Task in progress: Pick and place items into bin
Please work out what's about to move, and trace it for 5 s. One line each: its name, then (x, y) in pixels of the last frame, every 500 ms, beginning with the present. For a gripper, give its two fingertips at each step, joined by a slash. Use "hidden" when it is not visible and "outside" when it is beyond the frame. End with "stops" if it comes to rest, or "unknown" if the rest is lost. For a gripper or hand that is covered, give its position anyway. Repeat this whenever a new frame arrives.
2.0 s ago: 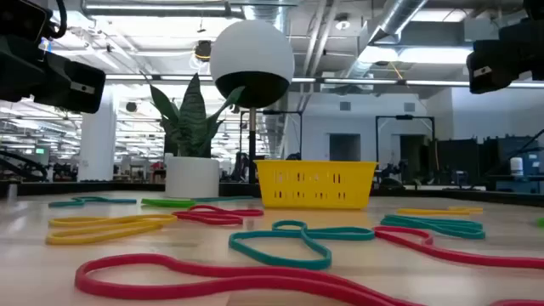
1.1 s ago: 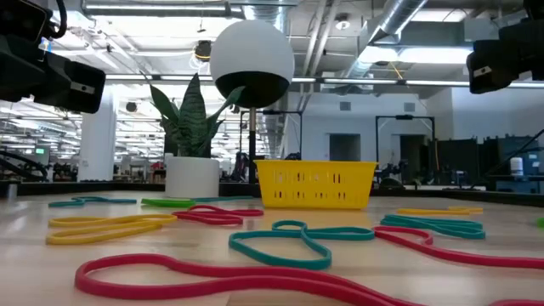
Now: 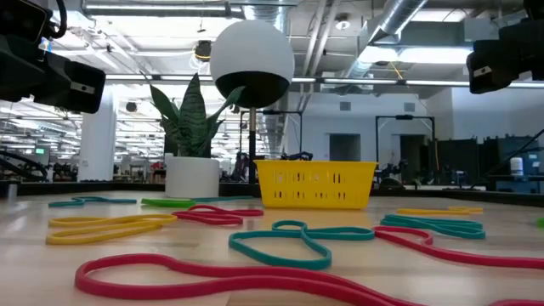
teal rubber band: (92, 201) (92, 201) (92, 201) (92, 201) (92, 201) (92, 201) (92, 200) (93, 201) (174, 113) (238, 89) (265, 139)
robot's left gripper: (63, 89)/(40, 83) (60, 88)/(39, 75) (91, 93)/(78, 80) (103, 85)/(96, 75) (87, 165)/(85, 161) (82, 186)/(82, 183) (91, 203)/(93, 204) (91, 209)/(91, 209) (167, 117)/(167, 117) (290, 71)/(290, 71) (302, 166)/(302, 166)
robot's right gripper: (499, 38)/(476, 49) (499, 38)/(476, 49) (488, 40)/(468, 48) (485, 7)/(466, 21) (465, 19)/(452, 28) (440, 27)/(433, 34) (413, 66)/(409, 71) (410, 66)/(406, 72) (404, 67)/(400, 73) (393, 90)/(391, 95) (398, 97)/(395, 102)

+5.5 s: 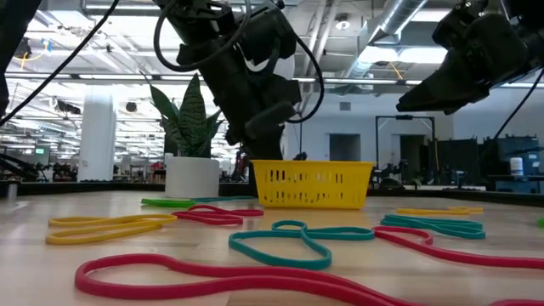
yellow plastic basket: (313, 184) (309, 184) (309, 184) (309, 184) (309, 184) (309, 184) (309, 184) (309, 184) (332, 184) stops
teal rubber band: (291, 189) (291, 195) (291, 196) (291, 196) (291, 196) (291, 196) (291, 196) (291, 196) (314, 198) stops
teal rubber band: (223, 199) (223, 199) (223, 199) (223, 199) (223, 199) (223, 199) (223, 199) (223, 199) (246, 206) stops
robot's left gripper: (282, 178)/(282, 178) (285, 168)/(289, 169) (239, 96)/(241, 99) (205, 136)/(209, 134) (211, 183)/(217, 183) (209, 198)/(216, 199) (210, 202)/(217, 202) (221, 200)/(221, 200) (287, 52)/(287, 52) (245, 131)/(245, 130) (259, 204)/(264, 208)
robot's right gripper: (400, 103)/(398, 107) (400, 103)/(398, 107) (400, 103)/(398, 109) (401, 105)/(399, 110) (401, 105)/(399, 111) (401, 106)/(399, 111) (402, 108)/(400, 113) (406, 118)/(404, 122) (407, 142)/(406, 146) (402, 157)/(401, 159) (398, 153)/(397, 156)

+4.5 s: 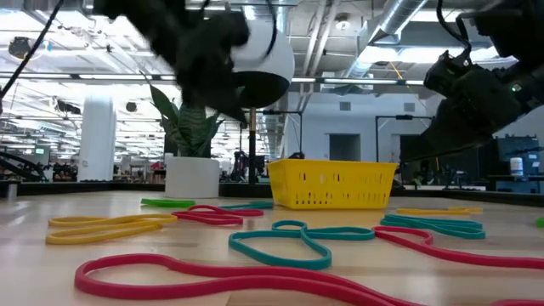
teal rubber band: (246, 206) (246, 206) (242, 202) (239, 167) (277, 85) (287, 138) (298, 177) (309, 192) stops
robot's left gripper: (245, 131)/(245, 130) (259, 204)/(264, 208) (250, 222)/(253, 224) (222, 138)/(222, 138) (294, 71)/(294, 71) (317, 130)/(317, 130) (299, 155)/(300, 155) (306, 143)/(313, 140) (286, 85)/(289, 80) (212, 68)/(213, 66) (184, 110)/(184, 108)
robot's right gripper: (402, 157)/(401, 159) (398, 153)/(397, 156) (398, 153)/(397, 156) (386, 130)/(386, 135) (371, 79)/(369, 85) (366, 81)/(365, 87) (366, 84)/(366, 90) (366, 84)/(366, 90) (387, 81)/(379, 88) (415, 149)/(401, 153) (402, 216)/(390, 213)

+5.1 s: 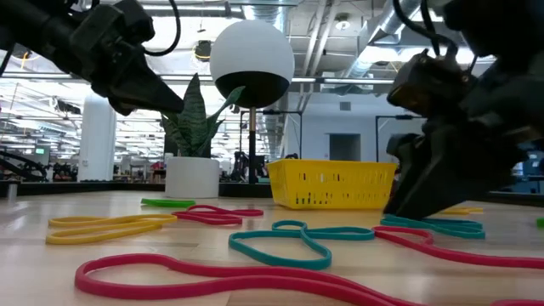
teal rubber band: (434, 226) (425, 219) (380, 204) (334, 188) (320, 185) (327, 190) (333, 195) stops
robot's left gripper: (183, 110)/(183, 107) (179, 106)/(179, 103) (180, 104)/(180, 102) (177, 110)/(177, 108) (177, 110)/(177, 109) (153, 137)/(152, 134) (48, 160)/(40, 154) outside outside outside outside
robot's right gripper: (395, 222)/(385, 219) (375, 200)/(374, 200) (297, 49)/(297, 49) (295, 146)/(295, 146) (293, 173)/(294, 173) (280, 143)/(285, 145) (277, 94)/(282, 101) (275, 80)/(279, 88) stops

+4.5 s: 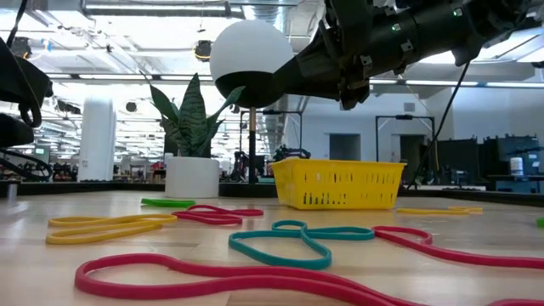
teal rubber band: hidden hidden hidden (142, 140) (264, 116) (322, 151) (330, 169) (332, 179) (333, 189) stops
teal rubber band: (299, 243) (299, 243) (299, 243) (299, 243) (299, 243) (299, 243) (299, 243) (299, 243) (299, 243) (304, 202) (309, 151)
robot's left gripper: outside outside outside (98, 130)/(98, 130) (283, 48)/(283, 48) (304, 154)/(304, 154) (304, 151)/(305, 153) (275, 67)/(276, 65) (183, 61)/(183, 61) (169, 99)/(169, 97) (170, 97)/(169, 95)
robot's right gripper: (275, 81)/(279, 89) (275, 82)/(279, 89) (275, 82)/(279, 90) (285, 43)/(287, 51) (401, 10)/(395, 26) (435, 78)/(431, 88) (419, 92)/(418, 100) (385, 67)/(371, 77) (325, 168)/(313, 174) (281, 229)/(276, 226) (287, 230)/(287, 230)

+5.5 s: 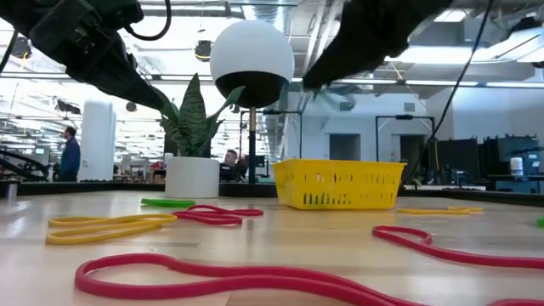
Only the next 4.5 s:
teal rubber band: (314, 100) (334, 108) (330, 157) (328, 182) (329, 188) stops
robot's left gripper: (162, 107)/(160, 105) (159, 109)/(156, 108) (167, 110)/(168, 109) (162, 116)/(161, 115) (162, 116)/(161, 115) (160, 118)/(160, 116) (154, 124)/(153, 122) (142, 145)/(139, 143) (172, 187)/(168, 189) (180, 209)/(177, 212)
robot's right gripper: (306, 87)/(306, 87) (332, 89)/(332, 89) (311, 152)/(311, 152) (306, 170)/(308, 168) (308, 157)/(310, 154) (311, 103)/(310, 102) (382, 51)/(379, 53) (461, 112)/(449, 118) (515, 110)/(494, 120) (514, 108)/(493, 119)

